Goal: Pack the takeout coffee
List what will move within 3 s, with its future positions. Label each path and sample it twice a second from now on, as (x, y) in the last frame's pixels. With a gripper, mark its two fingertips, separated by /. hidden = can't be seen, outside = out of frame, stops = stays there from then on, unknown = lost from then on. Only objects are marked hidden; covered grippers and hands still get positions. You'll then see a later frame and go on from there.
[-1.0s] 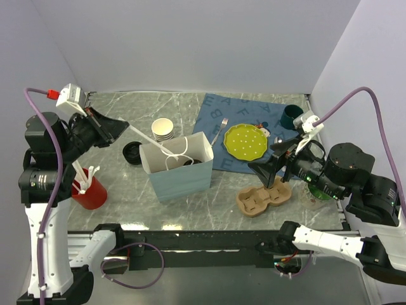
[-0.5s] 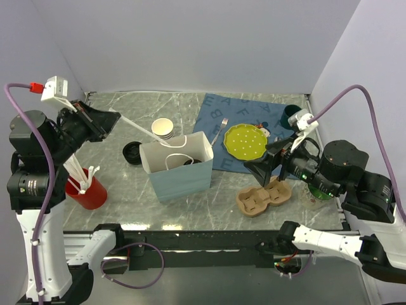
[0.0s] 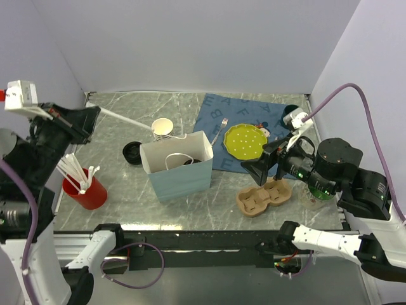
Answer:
white wrapped straw: (121, 117) (139, 151) (165, 164) (161, 165) stops
robot's left gripper: (97, 105)/(97, 105) (118, 137)/(118, 137) (116, 140)/(129, 134) (113, 128)/(131, 126) (123, 143)/(138, 142) stops
robot's right gripper: (239, 160)/(260, 144) (238, 160)/(259, 146) (240, 162)/(261, 149) (234, 151)/(258, 147) (224, 154)/(247, 153) stops

